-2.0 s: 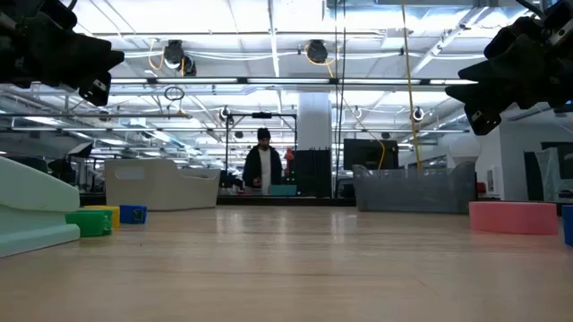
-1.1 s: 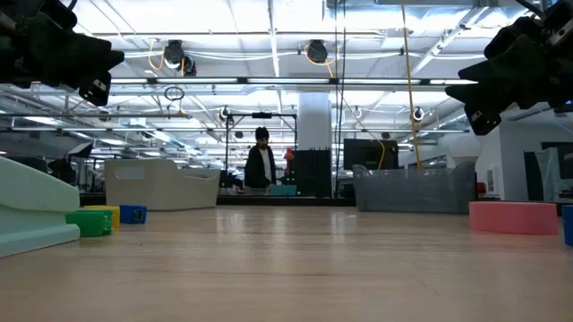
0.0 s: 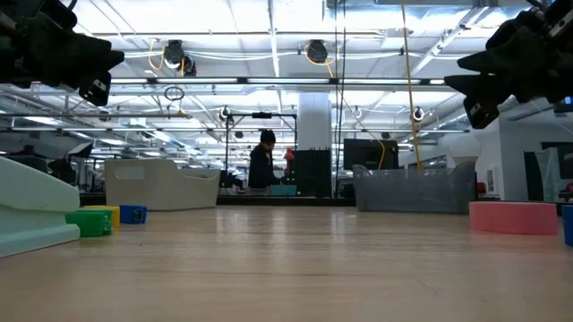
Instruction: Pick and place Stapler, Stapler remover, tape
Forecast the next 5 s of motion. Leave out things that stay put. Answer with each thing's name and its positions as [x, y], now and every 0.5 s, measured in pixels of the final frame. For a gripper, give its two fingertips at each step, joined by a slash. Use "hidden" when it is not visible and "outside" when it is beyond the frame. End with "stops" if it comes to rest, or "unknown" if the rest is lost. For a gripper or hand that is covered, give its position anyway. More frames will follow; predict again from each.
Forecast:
robot's left gripper: [121, 55]/[112, 46] [121, 55]/[112, 46] [126, 59]/[118, 50] [126, 35]/[119, 23] [101, 79]/[95, 71] outside outside outside outside outside outside

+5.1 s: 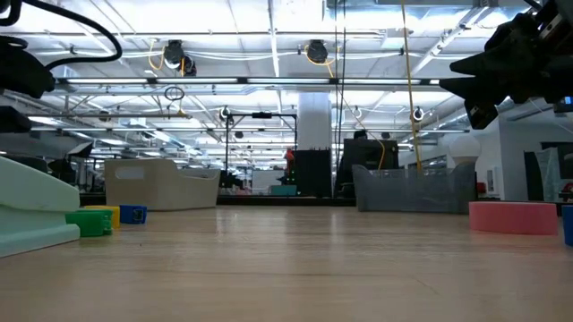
black stapler: [13, 182] [18, 182] [24, 182] [25, 179] [35, 144] [81, 77] [154, 57] [216, 74] [237, 88] [239, 90] [242, 89]
robot's left gripper: outside outside outside outside outside [45, 87]/[24, 71] [113, 100]/[95, 92] [176, 99]/[169, 92] [196, 104]/[192, 99] stops
robot's right gripper: [450, 72]/[441, 86] [450, 72]/[441, 86] [450, 72]/[441, 86] [450, 72]/[441, 86] [450, 72]/[441, 86] [451, 38]/[441, 54] [459, 2]/[447, 20] [437, 23]/[429, 40] [388, 15]/[383, 27] [344, 37]/[339, 46] [316, 37]/[309, 52]

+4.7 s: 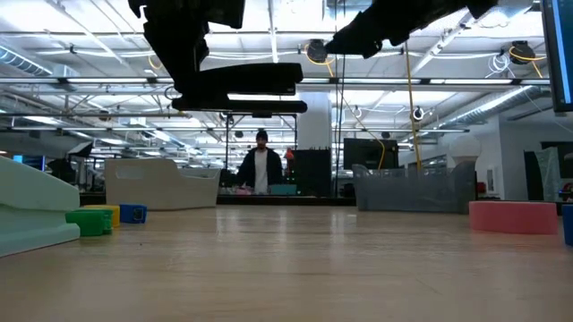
black stapler: [240, 89] [243, 89] [247, 86] [260, 80] [267, 79] [272, 84] [274, 88] [274, 88] [273, 89] [278, 93] [290, 101]
robot's left gripper: [197, 105]/[194, 102] [198, 104]/[196, 102] [201, 104]/[198, 101] [212, 101]/[210, 97] [223, 97]/[222, 94] [229, 107]/[229, 104] [231, 108]/[230, 105] [229, 108]/[228, 106] [229, 108]/[229, 106] [229, 108]/[229, 106] [224, 111]/[228, 105]
robot's right gripper: [335, 38]/[327, 49] [301, 37]/[294, 53] [287, 35]/[282, 55] [286, 41]/[283, 61] [293, 49]/[289, 69] [301, 50]/[299, 70] [297, 78]/[296, 95] [291, 67]/[290, 85] [293, 70]/[292, 82] [294, 72]/[293, 82] [298, 78]/[297, 87]

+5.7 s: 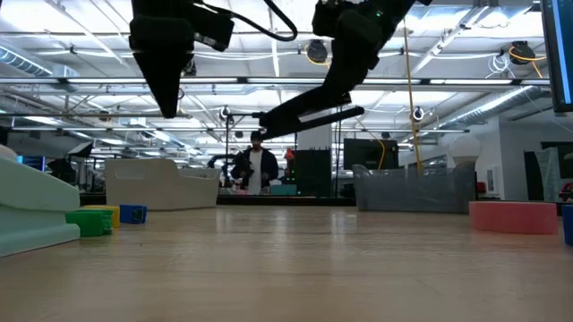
black stapler: [306, 113] [367, 112] [399, 135] [406, 164] [407, 178] [408, 185] [409, 191] stops
robot's left gripper: [167, 116]/[167, 119] [176, 107]/[180, 111] [192, 129]/[200, 123] [183, 109]/[191, 87] [168, 98]/[172, 70] [167, 99]/[170, 70] [167, 99]/[170, 70] [167, 99]/[170, 71] [175, 72]/[173, 31] [153, 46]/outside [80, 49]/[108, 3]
robot's right gripper: [324, 97]/[325, 101] [378, 97]/[381, 98] [407, 128]/[409, 127] [404, 156]/[407, 154] [410, 172]/[413, 170] [413, 174]/[417, 171] [415, 175]/[419, 171] [400, 137]/[405, 141] [412, 55]/[414, 65] [428, 53]/[428, 64] [441, 65]/[440, 76]

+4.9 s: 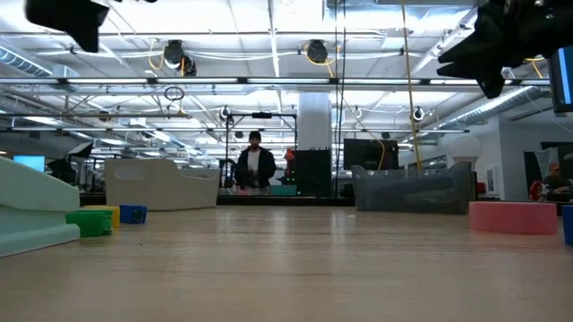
robot's left gripper: [92, 50]/[114, 4] [86, 46]/outside [100, 51]/[161, 5] [15, 116]/[87, 86] [42, 160]/[83, 143] [30, 169]/[60, 155] [24, 191]/[55, 179] [25, 209]/[54, 200] [23, 209]/[55, 200] [15, 208]/[49, 199] [23, 207]/[49, 200]

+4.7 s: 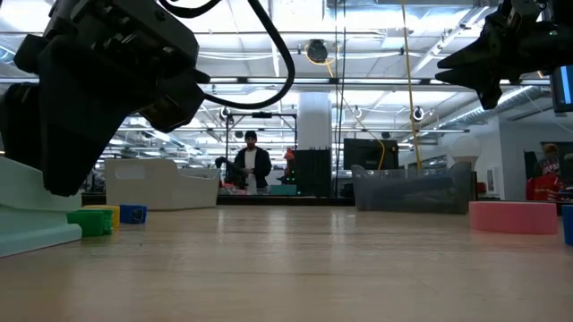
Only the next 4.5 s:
mint green stapler: [27, 207] [30, 204] [33, 200] [78, 117] [213, 57] [296, 93] [295, 119] [297, 114] [304, 102] [312, 90]
robot's left gripper: [19, 208]/[51, 200] [27, 206]/[44, 201] [41, 204]/[59, 200] [104, 124]/[126, 111] [244, 84]/[263, 68] [281, 104]/[294, 92] [272, 113]/[283, 104] [275, 104]/[284, 95] [283, 92]/[290, 82] [287, 85]/[294, 74]
robot's right gripper: [438, 68]/[437, 78] [438, 68]/[437, 78] [438, 68]/[437, 78] [438, 68]/[437, 79] [435, 33]/[429, 48] outside/[417, 9] [365, 33]/[363, 41] [322, 48]/[326, 45] [320, 57]/[327, 52] [315, 61]/[334, 61]

